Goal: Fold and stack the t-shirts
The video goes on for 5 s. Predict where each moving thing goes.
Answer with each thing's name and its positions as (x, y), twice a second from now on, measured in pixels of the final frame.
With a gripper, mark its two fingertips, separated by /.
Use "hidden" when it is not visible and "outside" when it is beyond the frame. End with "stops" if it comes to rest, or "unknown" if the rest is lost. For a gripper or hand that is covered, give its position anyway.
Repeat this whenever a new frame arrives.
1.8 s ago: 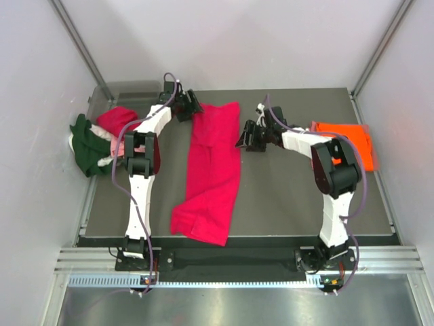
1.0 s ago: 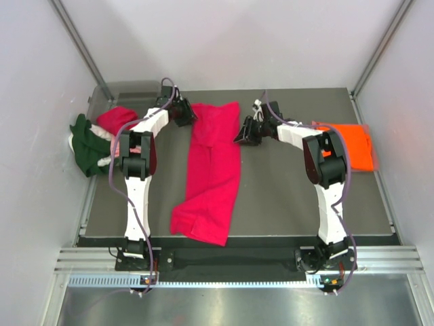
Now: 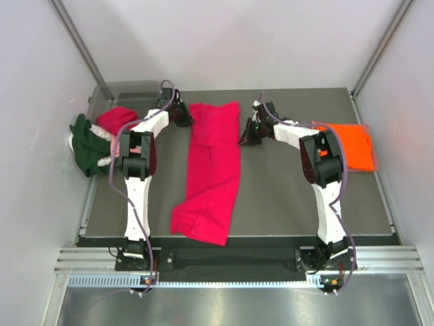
crimson t-shirt: (212, 174) (224, 165) (229, 161) stops
robot's left gripper: (195, 123)/(195, 123) (211, 120)/(211, 120) (202, 114)/(210, 109) (182, 136)/(197, 128) (172, 179)/(188, 171) (171, 202)/(189, 191) (177, 206)/(192, 196) (187, 215)/(203, 207) (190, 222)/(205, 214) (194, 221)/(205, 216) (198, 221)/(204, 218)
robot's right gripper: (239, 144)/(239, 144) (256, 138)/(256, 138) (255, 125)/(262, 128) (263, 153)/(271, 156) (253, 207)/(261, 208) (244, 222)/(253, 224) (241, 221)/(244, 222) (254, 221)/(254, 221) (260, 226)/(268, 228) (254, 224)/(261, 225) (253, 222)/(258, 222)

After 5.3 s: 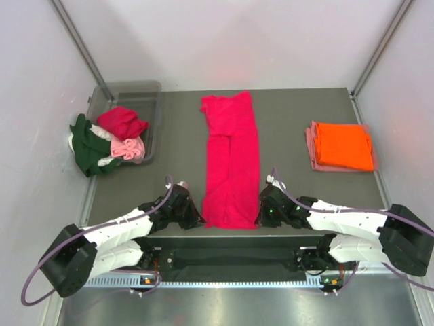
crimson t-shirt: (232, 162) (233, 162) (234, 158) (233, 145) (232, 139) stops
robot's left gripper: (205, 223)/(205, 223) (210, 228)/(210, 228) (216, 215)/(216, 215) (215, 165)/(215, 165) (210, 145)/(210, 145) (209, 141)/(209, 141) (198, 143)/(209, 134) (187, 169)/(203, 159) (193, 176)/(207, 169) (201, 175)/(212, 170) (206, 176)/(213, 173)
robot's right gripper: (256, 222)/(256, 222) (260, 221)/(260, 221) (267, 203)/(267, 203) (261, 164)/(261, 164) (257, 141)/(257, 141) (255, 134)/(255, 134) (259, 138)/(268, 140) (266, 159)/(285, 163) (262, 168)/(272, 170) (259, 170)/(265, 172) (259, 171)/(260, 171)

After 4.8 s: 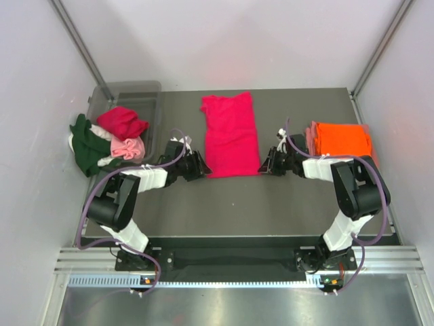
crimson t-shirt: (231, 137) (231, 137) (231, 137) (232, 141) (234, 156) (235, 169) (235, 169) (235, 166) (233, 161) stops
robot's left gripper: (204, 175)/(212, 172) (207, 175)/(212, 173) (210, 175)/(210, 175) (209, 176)/(209, 176) (214, 185)/(214, 185) (214, 198)/(214, 198) (212, 186)/(212, 186) (206, 163)/(206, 163) (198, 141)/(211, 130) (180, 153)/(197, 144) (177, 166)/(193, 158)
robot's right gripper: (259, 171)/(261, 171) (259, 171)/(260, 172) (259, 172)/(259, 172) (261, 169)/(261, 169) (271, 180)/(271, 180) (280, 191)/(280, 191) (278, 178)/(278, 178) (269, 152)/(269, 152) (256, 127)/(269, 131) (267, 139)/(281, 141) (297, 147)/(309, 148)

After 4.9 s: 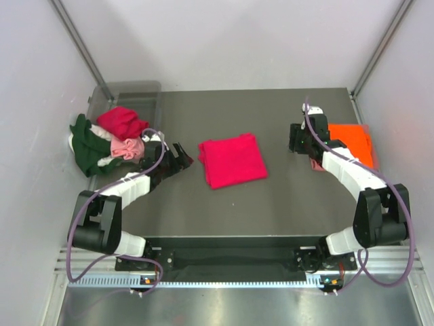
crimson t-shirt: (233, 161) (233, 161) (233, 161) (233, 161) (233, 161) (233, 161) (233, 161) (233, 161) (233, 162) (238, 159) (261, 156)
folded orange t-shirt: (343, 146) (343, 146) (343, 146) (332, 147) (321, 149) stops
folded salmon pink t-shirt: (342, 147) (342, 147) (342, 147) (331, 149) (321, 151) stops
robot's left gripper: (177, 169)/(193, 160) (178, 163)/(193, 155) (178, 164)/(194, 155) (178, 164)/(194, 155) (179, 164)/(195, 155) (190, 161)/(206, 155) (195, 160)/(209, 155) (199, 155)/(210, 150) (206, 152)/(206, 152) (211, 149)/(211, 149) (230, 147)/(230, 147)
robot's right gripper: (290, 145)/(304, 146) (305, 151)/(313, 149) (313, 154)/(319, 153) (309, 153)/(309, 153) (289, 152)/(295, 150) (266, 137)/(279, 136) (253, 151)/(265, 154) (249, 142)/(258, 145) (252, 144)/(252, 144) (258, 140)/(258, 140) (278, 137)/(278, 137)

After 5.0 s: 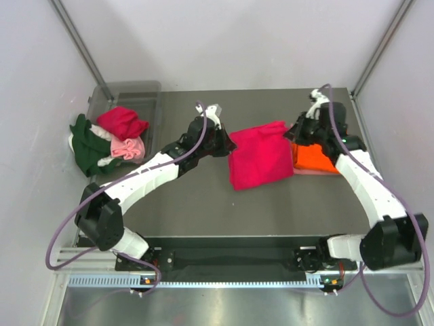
crimson t-shirt: (261, 156) (294, 147) (312, 147) (321, 148) (320, 149) stops
robot's left gripper: (235, 146)/(235, 146) (279, 137)/(279, 137) (297, 132)/(297, 132) (290, 125)/(300, 122) (243, 118)/(261, 114) (189, 148)/(208, 144) (177, 164)/(196, 160) (179, 166)/(197, 162) stops
robot's right gripper: (286, 135)/(286, 135) (340, 136)/(340, 136) (355, 140)/(355, 140) (349, 119)/(359, 126) (343, 115)/(355, 124) (315, 139)/(315, 139) (299, 151)/(299, 151) (301, 154)/(301, 154) (323, 151)/(323, 151) (328, 143)/(328, 143) (302, 131)/(302, 131)

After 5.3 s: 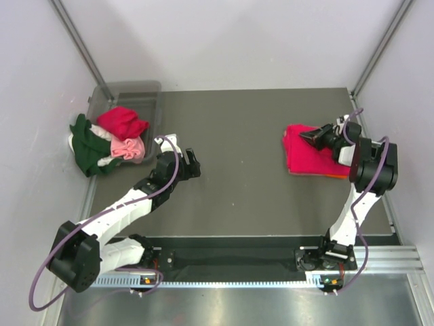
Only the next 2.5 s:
robot's left gripper: (180, 167)/(199, 164) (181, 167)/(199, 164) (180, 168)/(198, 166) (177, 166)/(196, 164) (173, 170)/(192, 168) (166, 178)/(187, 176)
robot's right gripper: (300, 134)/(300, 134) (327, 120)/(327, 120) (325, 124)/(325, 125) (278, 142)/(282, 143) (281, 166)/(302, 167) (282, 164)/(303, 165)

